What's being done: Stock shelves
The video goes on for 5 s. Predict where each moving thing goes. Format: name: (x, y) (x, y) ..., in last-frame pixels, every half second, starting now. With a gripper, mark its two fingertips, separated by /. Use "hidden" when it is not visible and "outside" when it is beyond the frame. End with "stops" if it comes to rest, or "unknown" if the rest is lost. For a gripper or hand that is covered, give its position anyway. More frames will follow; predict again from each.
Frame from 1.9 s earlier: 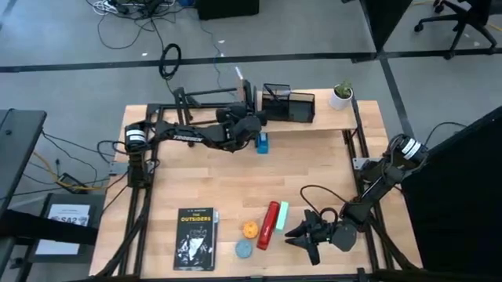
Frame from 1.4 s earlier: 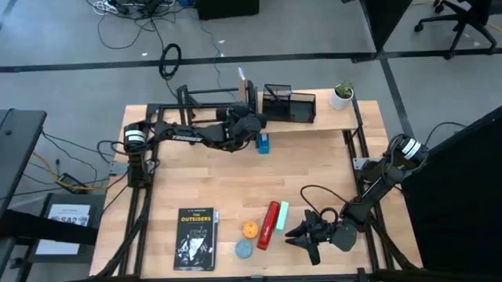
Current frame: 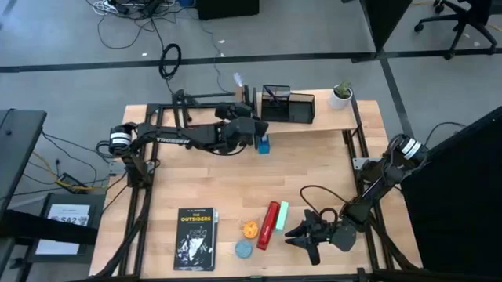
black The Outsiders book: (195, 239) (195, 239) (195, 239) (195, 239) (195, 239) (212, 233) (222, 229) (224, 229) (226, 229) stops
Yellowstone book: (198, 240) (198, 240) (198, 240) (198, 240) (198, 240) (199, 240) (200, 240) (205, 239) (209, 239) stops
light blue ball: (244, 249) (244, 249) (244, 249) (244, 249) (244, 249) (247, 249) (249, 248) (252, 250) (254, 252) (259, 255) (262, 258)
left gripper: (235, 107)/(249, 107) (238, 108)/(253, 110) (240, 182)/(252, 186) (196, 243)/(201, 251) (184, 246)/(187, 253) (197, 240)/(199, 247) (206, 236)/(207, 244) (215, 231)/(210, 239) (220, 228)/(214, 236) (221, 229)/(216, 237) (220, 232)/(216, 237)
right gripper: (285, 235)/(285, 240) (285, 235)/(285, 240) (285, 235)/(285, 240) (285, 235)/(285, 241) (257, 226)/(258, 233) (251, 221)/(251, 226) (246, 210)/(246, 214) (242, 209)/(243, 213) stops

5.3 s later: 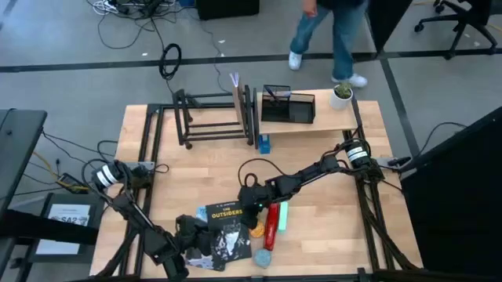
Acadia book: (239, 105) (239, 105) (239, 105) (240, 105) (242, 105) (244, 105) (245, 105) (243, 109) (238, 131) (233, 157) (227, 183)
black The Outsiders book: (228, 231) (226, 206) (222, 142) (221, 98) (231, 101) (239, 104) (238, 104) (223, 102) (217, 106) (216, 111) (214, 116)
left gripper: (217, 233)/(216, 237) (217, 209)/(217, 214) (215, 154)/(218, 157) (218, 111)/(222, 111) (228, 109)/(234, 109) (236, 107)/(243, 107) (233, 105)/(244, 105) (229, 99)/(245, 99) (230, 124)/(245, 127) (232, 159)/(243, 163) (234, 193)/(242, 199)
right gripper: (239, 211)/(240, 215) (252, 196)/(253, 200) (271, 190)/(272, 193) (282, 202)/(282, 205) (283, 205)/(283, 207) (285, 207)/(285, 209) (285, 207)/(285, 209) (285, 207)/(285, 209) (284, 208)/(284, 210) stops

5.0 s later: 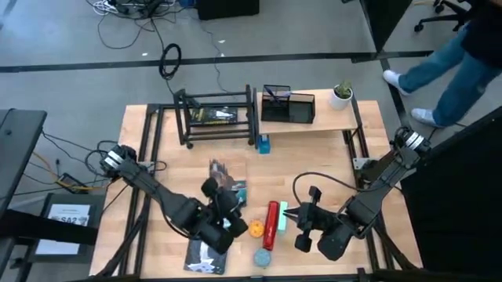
left gripper: (234, 193)/(242, 199) (235, 169)/(242, 174) (233, 120)/(235, 128) (224, 113)/(226, 125) (224, 112)/(225, 124) (224, 111)/(226, 123) (224, 110)/(226, 120) (224, 109)/(226, 118) (223, 108)/(225, 117) (222, 108)/(224, 116) (221, 105)/(221, 111)
right gripper: (282, 211)/(282, 214) (281, 214)/(281, 217) (280, 219)/(280, 222) (280, 217)/(280, 221) (278, 212)/(278, 215) (276, 208)/(276, 211) (273, 207)/(273, 209) (272, 207)/(272, 209) stops

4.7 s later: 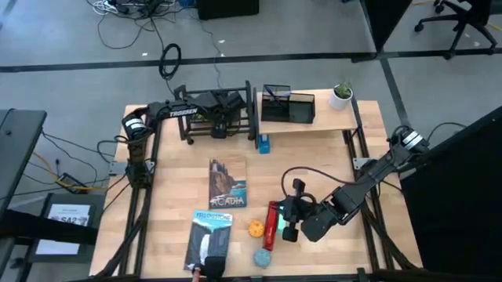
black The Outsiders book: (215, 112) (211, 102) (208, 93) (219, 97) (233, 97) (238, 98) (238, 99) (236, 101) (227, 105) (215, 110) (214, 110)
left gripper: (222, 109)/(224, 115) (220, 103)/(220, 108) (218, 97)/(216, 102) (224, 105)/(226, 105) (234, 109)/(238, 108) (237, 109)/(242, 109) (238, 110)/(242, 109) (235, 110)/(242, 108) (230, 108)/(234, 110) (225, 103)/(221, 114) (217, 104)/(216, 116)

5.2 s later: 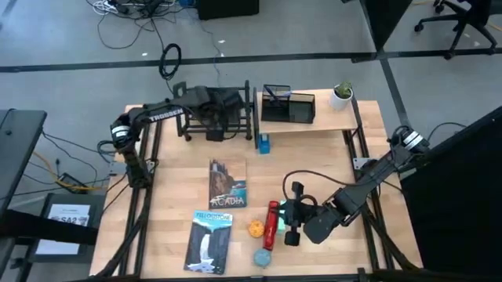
black The Outsiders book: (213, 110) (213, 110) (215, 110) (219, 105) (231, 131) (235, 168) (227, 187) stops
left gripper: (213, 104)/(214, 117) (217, 105)/(218, 117) (219, 107)/(220, 114) (220, 104)/(220, 109) (222, 134)/(224, 138) (220, 175)/(222, 179) (211, 195)/(216, 202) (208, 201)/(212, 208) (212, 200)/(210, 206) (215, 193)/(213, 200) (220, 190)/(215, 197)
right gripper: (270, 208)/(270, 211) (267, 205)/(267, 208) (267, 204)/(267, 208) (267, 205)/(267, 208) (272, 223)/(272, 227) (284, 247)/(285, 252) (286, 250)/(286, 254) (269, 219)/(269, 222) (252, 184)/(253, 188) (241, 191)/(242, 195) (238, 192)/(239, 196)

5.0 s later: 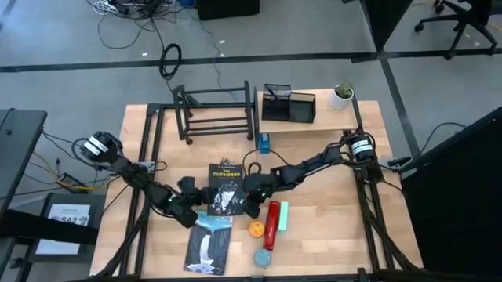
black The Outsiders book: (225, 190) (228, 183) (232, 148) (232, 96) (235, 97) (236, 98) (238, 99) (242, 100) stops
left gripper: (220, 190)/(215, 197) (219, 189)/(218, 193) (223, 160)/(224, 164) (229, 110)/(235, 110) (232, 110)/(238, 110) (234, 110)/(239, 110) (236, 110)/(242, 110) (239, 109)/(245, 109) (242, 109)/(247, 109) (239, 108)/(249, 108) (236, 108)/(250, 108)
right gripper: (238, 192)/(239, 196) (244, 194)/(245, 198) (269, 204)/(270, 208) (280, 220)/(280, 223) (285, 225)/(285, 228) stops

